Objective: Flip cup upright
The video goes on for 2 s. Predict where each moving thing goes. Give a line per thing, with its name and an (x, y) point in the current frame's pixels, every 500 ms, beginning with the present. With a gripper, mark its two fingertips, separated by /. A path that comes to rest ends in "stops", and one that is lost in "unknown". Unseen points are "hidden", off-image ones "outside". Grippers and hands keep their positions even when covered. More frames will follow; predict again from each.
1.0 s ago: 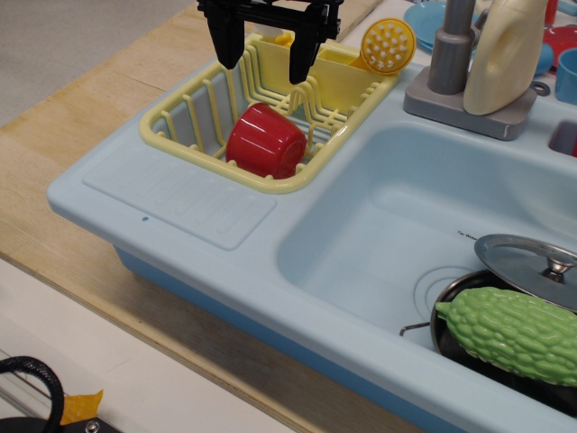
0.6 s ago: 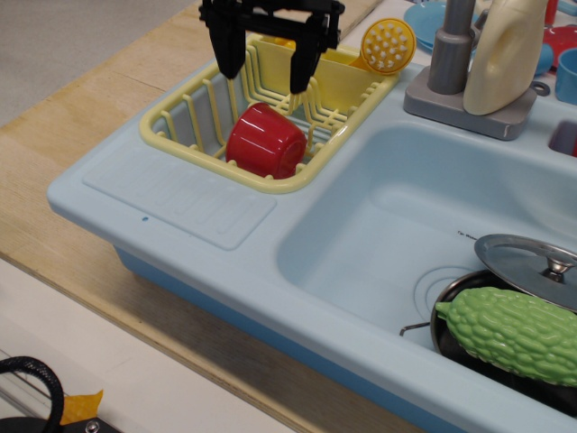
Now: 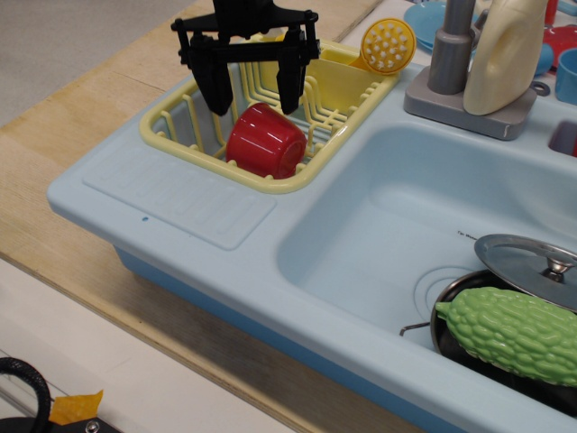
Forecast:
red plastic cup: (266, 143) (267, 143) (250, 147) (249, 138) (257, 148)
black robot gripper: (221, 115)/(288, 114) (232, 142)/(300, 135) (253, 141)/(288, 152) (269, 138)/(290, 149) (273, 150)/(298, 158)

